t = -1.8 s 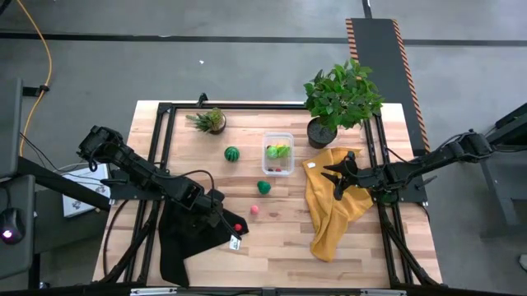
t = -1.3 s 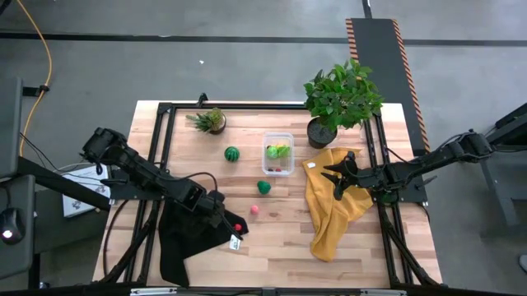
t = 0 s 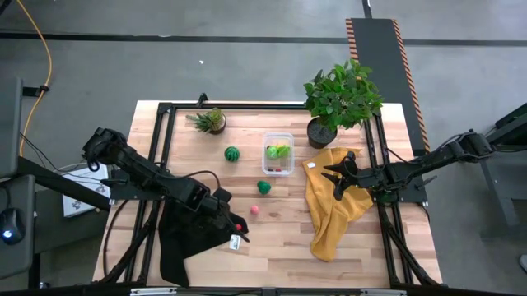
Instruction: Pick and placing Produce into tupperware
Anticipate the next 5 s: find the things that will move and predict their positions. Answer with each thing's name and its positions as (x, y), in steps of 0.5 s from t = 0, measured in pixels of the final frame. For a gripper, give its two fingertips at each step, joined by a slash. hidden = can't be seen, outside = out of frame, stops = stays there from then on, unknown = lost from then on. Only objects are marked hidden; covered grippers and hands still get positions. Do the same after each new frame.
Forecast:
small dark purple fruit: (220, 221) (240, 203) (257, 173) (263, 153) (268, 142) (269, 138) (269, 135) (270, 139) (268, 140) hidden hidden
robot's left gripper: (220, 220)/(217, 225) (242, 202)/(240, 209) (259, 170)/(259, 176) (265, 148)/(267, 153) (269, 138)/(272, 143) (270, 135)/(272, 140) (271, 130)/(272, 135) (272, 136)/(272, 141) (268, 135)/(269, 140) (273, 142)/(273, 147) (274, 146)/(274, 151)

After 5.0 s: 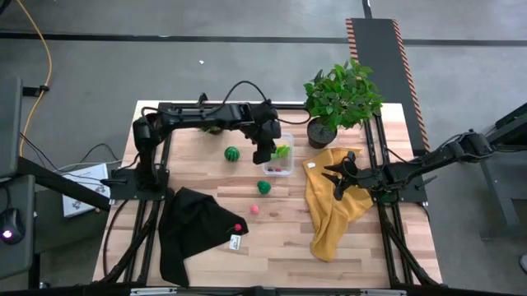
robot's left gripper: (274, 146)/(274, 151) (274, 151)/(274, 156) (275, 151)/(274, 156) (274, 151)/(274, 158) (271, 152)/(271, 158) (268, 149)/(268, 153) (266, 138)/(266, 143) (253, 144)/(252, 149) (242, 146)/(241, 151) (238, 135)/(239, 141) (234, 125)/(237, 130)

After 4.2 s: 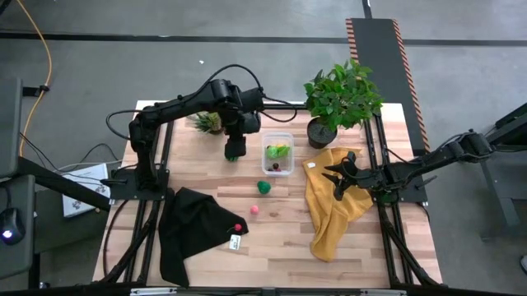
robot's left gripper: (240, 142)/(241, 147) (237, 132)/(238, 137) (234, 127)/(238, 132) (228, 135)/(233, 138) (223, 141)/(227, 145) (222, 135)/(232, 143) (220, 134)/(236, 145) (217, 136)/(233, 148) (222, 142)/(237, 154) (221, 145)/(236, 157) (225, 145)/(238, 157)

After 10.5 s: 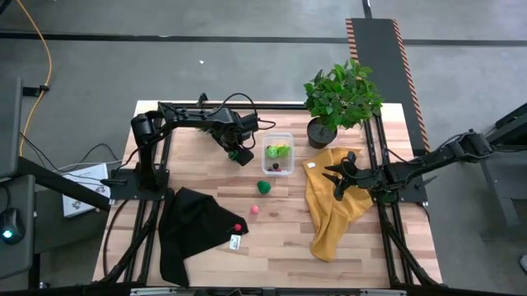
robot's left gripper: (230, 151)/(240, 160) (230, 151)/(240, 160) (230, 151)/(240, 160) (230, 151)/(240, 160) (231, 151)/(240, 159) (231, 151)/(240, 159) (228, 151)/(238, 159) (230, 148)/(239, 157) (231, 143)/(240, 152) (234, 136)/(244, 144) (239, 128)/(247, 138)

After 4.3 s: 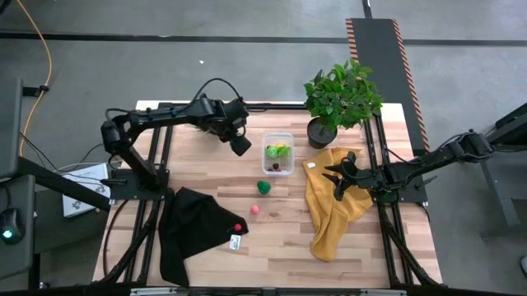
striped green toy watermelon: hidden hidden hidden (253, 130) (261, 135) (269, 140) (275, 148) (276, 155) stops
robot's left gripper: (233, 139)/(242, 148) (236, 131)/(245, 140) (242, 125)/(248, 137) (252, 123)/(255, 138) (257, 127)/(259, 142) (268, 130)/(270, 145) (275, 141)/(275, 156) (276, 148)/(276, 162) (278, 148)/(278, 162) stops

